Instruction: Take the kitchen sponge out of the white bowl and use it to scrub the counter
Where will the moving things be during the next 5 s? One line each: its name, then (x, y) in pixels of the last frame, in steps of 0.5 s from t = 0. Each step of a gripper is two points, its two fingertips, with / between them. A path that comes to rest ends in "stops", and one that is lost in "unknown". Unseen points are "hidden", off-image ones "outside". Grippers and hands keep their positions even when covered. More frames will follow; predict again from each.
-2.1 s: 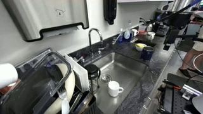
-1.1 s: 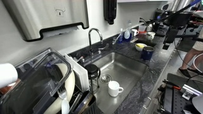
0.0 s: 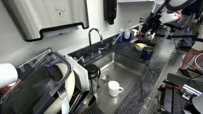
gripper: (151, 34)/(143, 37) (146, 31)/(137, 34) (146, 31)/(138, 34) (146, 34)/(138, 37) (143, 39)/(135, 42) (141, 42)/(134, 45) (140, 44)/(133, 46) (141, 43)/(133, 46) (142, 44)/(134, 46) (141, 45)/(136, 47) (139, 46)/(138, 46)

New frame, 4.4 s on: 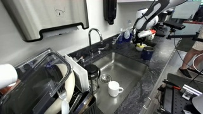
yellow kitchen sponge: (140, 46) (140, 45) (141, 45) (141, 44) (140, 42) (138, 42) (138, 42) (138, 41) (137, 42) (134, 43) (135, 43)
gripper: (141, 45)/(136, 46) (139, 46)/(138, 47) (139, 46)/(139, 46) (140, 41)/(140, 42) (139, 39)/(139, 40) (137, 39)/(136, 39) (137, 39)/(136, 39) (138, 38)/(137, 39) (138, 39)/(137, 39) (130, 42)/(130, 42) (135, 39)/(134, 40)

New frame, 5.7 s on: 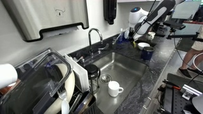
yellow kitchen sponge: (134, 44) (135, 47) (135, 49) (134, 50) (131, 51) (130, 51) (134, 48) (131, 48) (128, 50) (130, 51) (134, 51)
gripper: (133, 42)/(132, 42) (133, 44)/(133, 45) (134, 49)/(133, 49) (131, 51)/(131, 51) (127, 52)/(126, 52) (127, 52)/(127, 52) (134, 48)/(133, 48) (129, 49)/(128, 49) (124, 51)/(123, 51) (127, 53)/(126, 53) (133, 52)/(132, 52)

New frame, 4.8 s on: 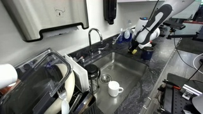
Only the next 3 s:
yellow kitchen sponge: (134, 51) (134, 50) (130, 50) (129, 50) (133, 52) (136, 51) (135, 51)
gripper: (131, 52)/(130, 53) (132, 51)/(131, 51) (126, 50)/(126, 51) (124, 51)/(124, 51) (130, 53)/(129, 53) (134, 51)/(134, 52) (133, 51)/(131, 52)

